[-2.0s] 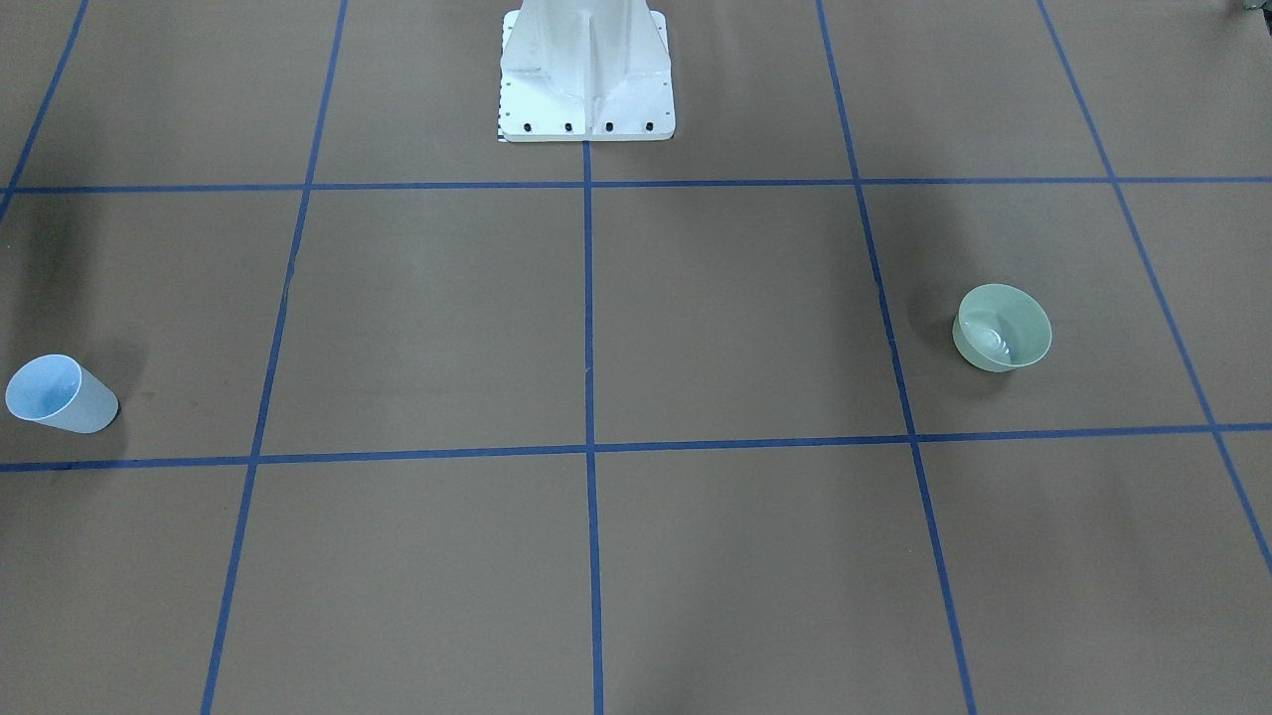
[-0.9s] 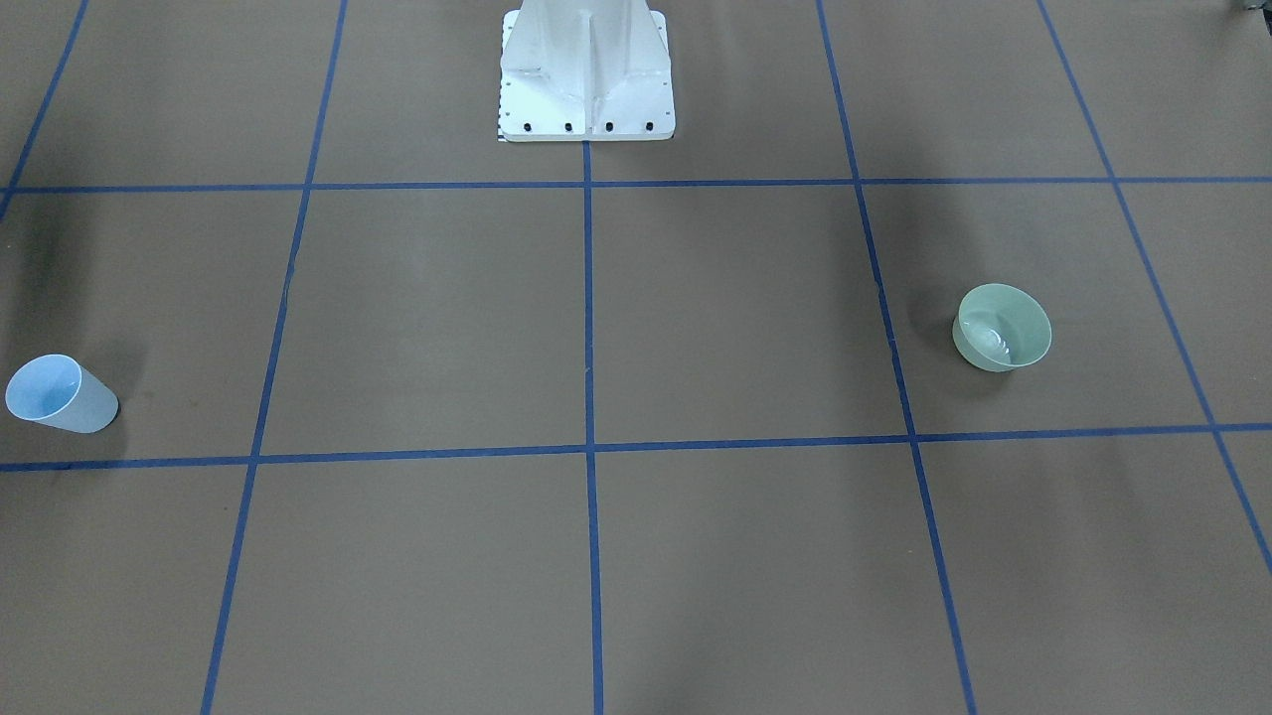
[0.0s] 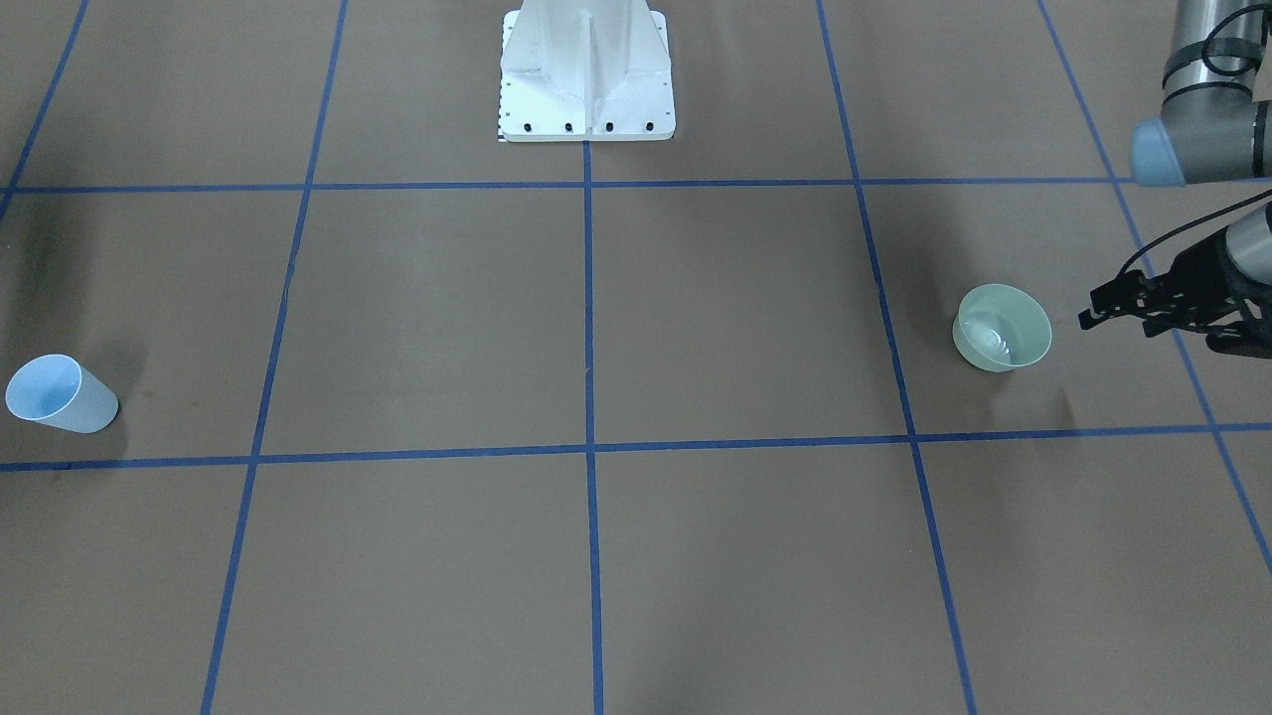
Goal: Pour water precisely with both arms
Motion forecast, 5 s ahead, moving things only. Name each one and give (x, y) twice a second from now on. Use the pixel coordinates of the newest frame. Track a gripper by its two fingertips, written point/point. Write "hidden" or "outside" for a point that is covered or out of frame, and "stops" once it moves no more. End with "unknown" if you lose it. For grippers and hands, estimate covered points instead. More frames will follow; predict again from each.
pale green bowl: (1002, 328) (994, 329) (987, 331) (921, 337) (811, 345) (719, 337) (627, 328) (585, 325) stops
robot's left gripper: (1148, 331)/(1087, 323) (1090, 338)/(1032, 330) (1043, 348)/(1008, 344) (995, 347)/(993, 347) (850, 350)/(848, 350) (675, 327)/(673, 328) (631, 321)/(629, 322) (634, 322)/(612, 325) (638, 313)/(574, 316) (696, 303)/(626, 307) (818, 318)/(748, 315)

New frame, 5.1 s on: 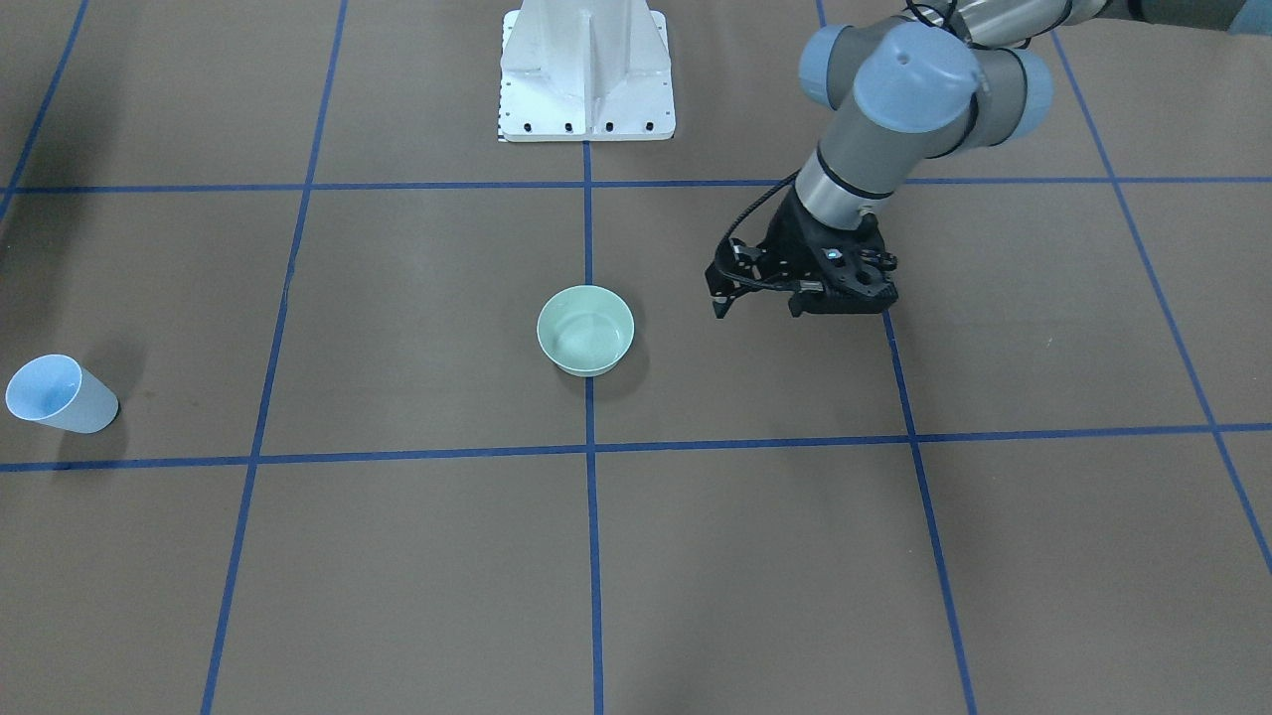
light blue cup: (62, 393) (62, 393) (62, 393) (62, 393) (62, 393) (62, 393) (62, 393) (63, 394) (65, 395) (90, 410) (146, 413)
robot's left gripper: (842, 322)/(772, 318) (871, 329)/(800, 325) (872, 329)/(802, 326) (873, 330)/(802, 327) (871, 329)/(801, 327) (871, 329)/(801, 327) (871, 329)/(801, 327) (870, 329)/(800, 327) (870, 329)/(800, 327) (872, 330)/(802, 328) (895, 349)/(823, 344)
robot's right gripper: outside outside (4, 311)/outside (54, 320)/outside (79, 339)/(3, 379) (92, 345)/(16, 385) (96, 367)/(20, 406) (99, 378)/(21, 417) (101, 386)/(33, 420) (120, 398)/(64, 429) (184, 417)/(124, 450)

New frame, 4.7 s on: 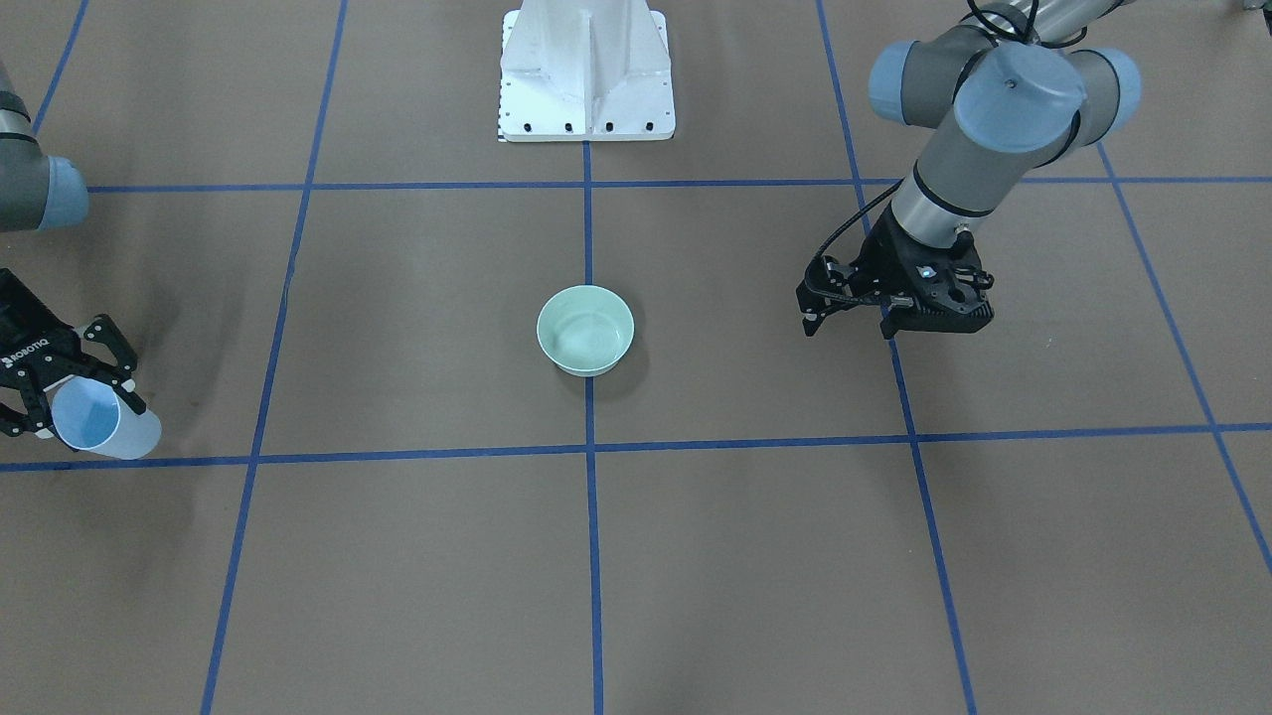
light blue cup: (105, 419) (176, 409) (273, 381) (384, 343) (495, 305) (517, 309) (520, 301) (522, 294) (524, 292) (527, 291) (498, 289)
robot's left gripper: (881, 335)/(809, 331) (914, 364)/(841, 357) (983, 393)/(907, 381) (1050, 397)/(973, 384) stops
robot's right gripper: (138, 409)/(82, 442) (249, 397)/(188, 429) (411, 335)/(356, 358) (484, 300)/(437, 316) (524, 302)/(486, 316) (536, 304)/(509, 319) (538, 306)/(524, 319) (530, 290)/(522, 302) (525, 288)/(519, 299) (533, 290)/(529, 302) (542, 287)/(531, 295)

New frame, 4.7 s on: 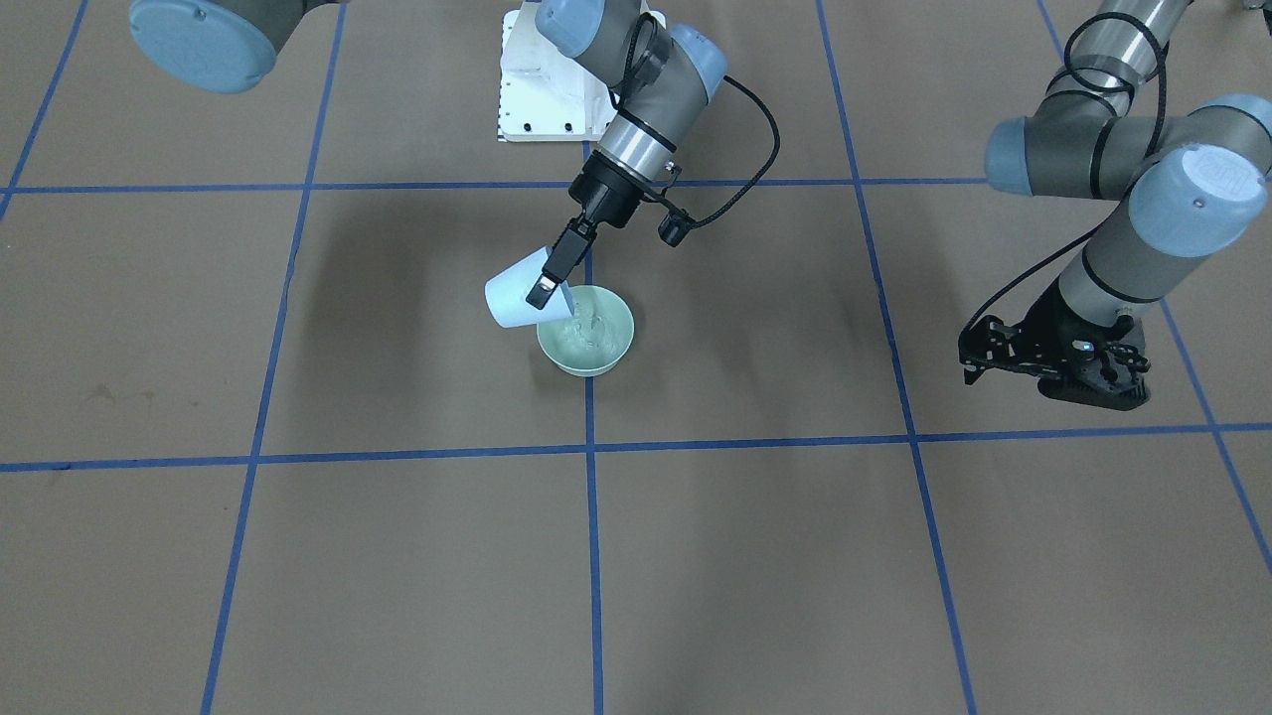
light blue cup: (529, 290) (475, 288) (422, 286) (351, 291) (240, 313) (128, 335) (80, 349) (71, 357) stops
robot's left gripper: (1047, 393)/(971, 379) (1045, 393)/(969, 379) (1043, 393)/(966, 379) (1041, 392)/(964, 380) (1040, 391)/(964, 379) (1040, 391)/(963, 379) (1040, 390)/(963, 378) (1039, 389)/(962, 377) (1037, 388)/(960, 377) (991, 387)/(916, 381) (857, 364)/(786, 363)
robot's right gripper: (536, 292)/(531, 302) (533, 280)/(515, 286) (486, 271)/(443, 279) (374, 304)/(313, 317) (233, 337)/(167, 350) (138, 345)/(75, 355) (99, 364)/(40, 371) (92, 372)/(34, 378) (101, 365)/(21, 374) (78, 363)/outside (25, 373)/outside

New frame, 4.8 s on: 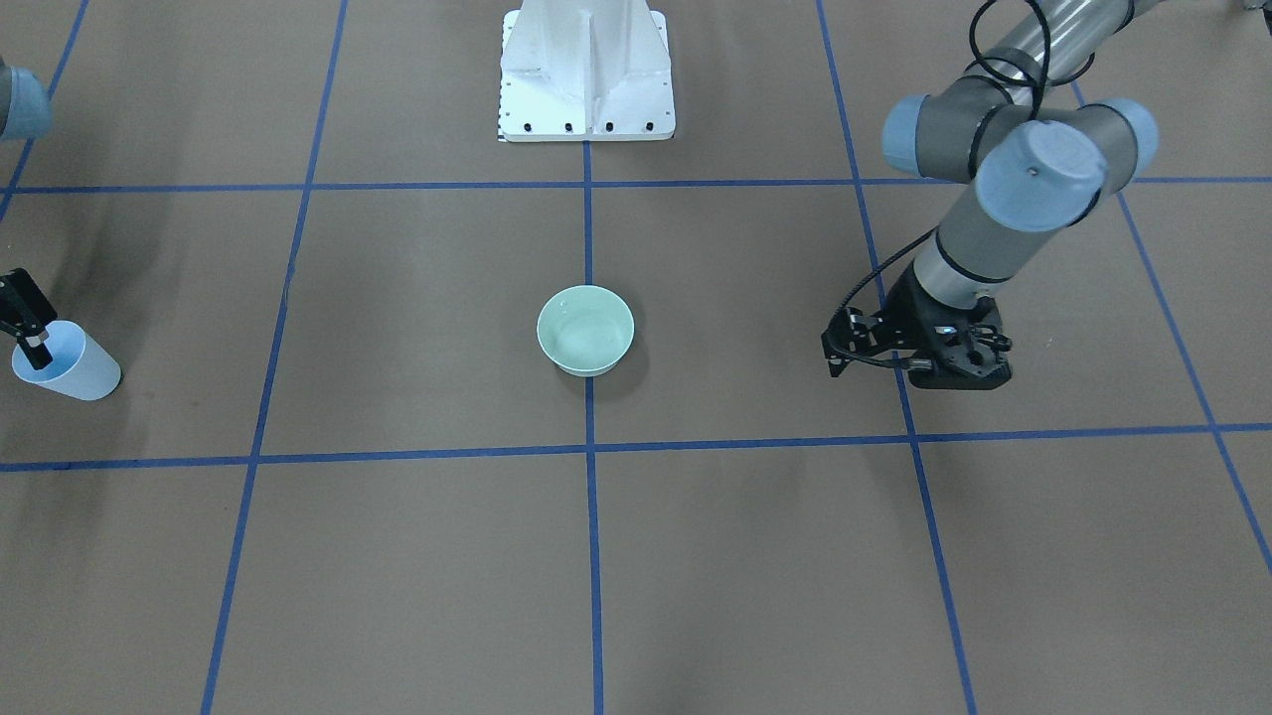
pale green bowl: (586, 332) (586, 332) (586, 332) (587, 332) (614, 335) (755, 331) (947, 323) (1018, 311) (1034, 310) stops
robot's left gripper: (907, 374)/(835, 372) (743, 348)/(674, 349) (678, 338)/(611, 341) (654, 332)/(615, 334) (640, 335)/(638, 335) (797, 340)/(795, 340) (996, 335)/(994, 335) (1063, 318)/(1061, 318) (1078, 317)/(1076, 316) (1111, 323)/(1067, 316) (1168, 325)/(1096, 315)
robot's right gripper: (40, 366)/outside outside outside outside outside outside outside outside outside outside outside

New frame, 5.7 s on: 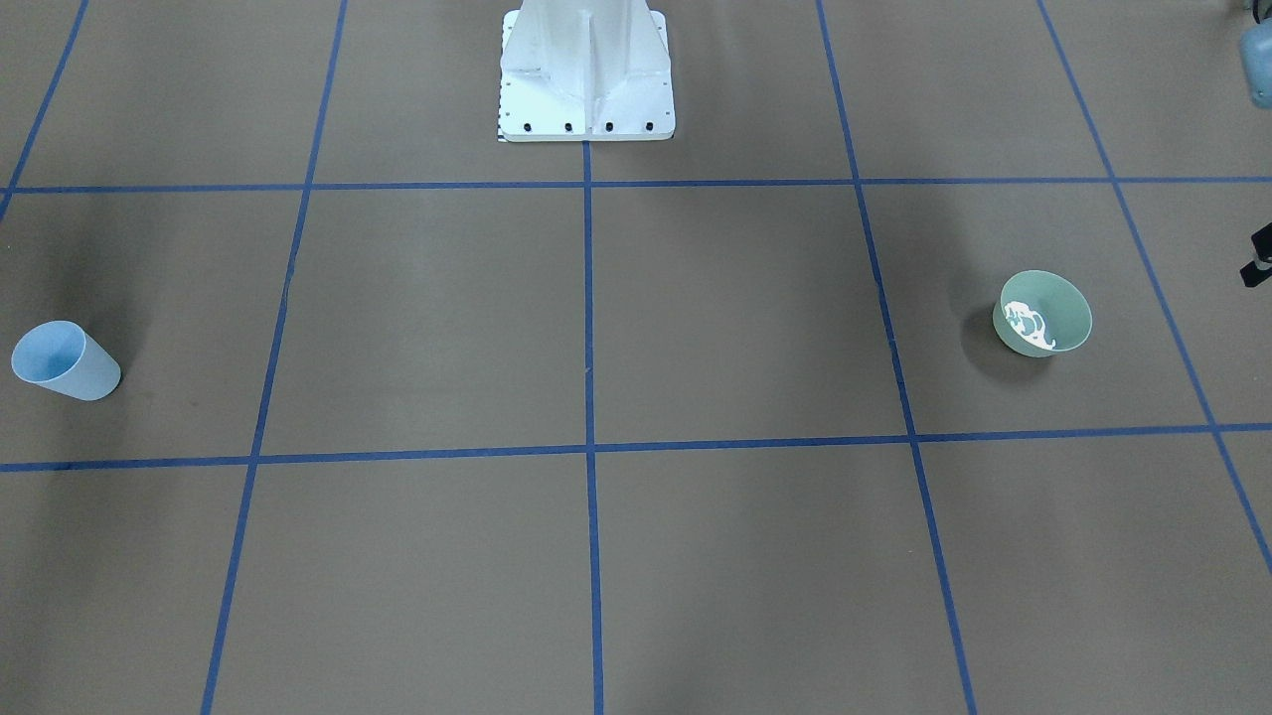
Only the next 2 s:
robot's left gripper: outside/(1243, 281) outside stops

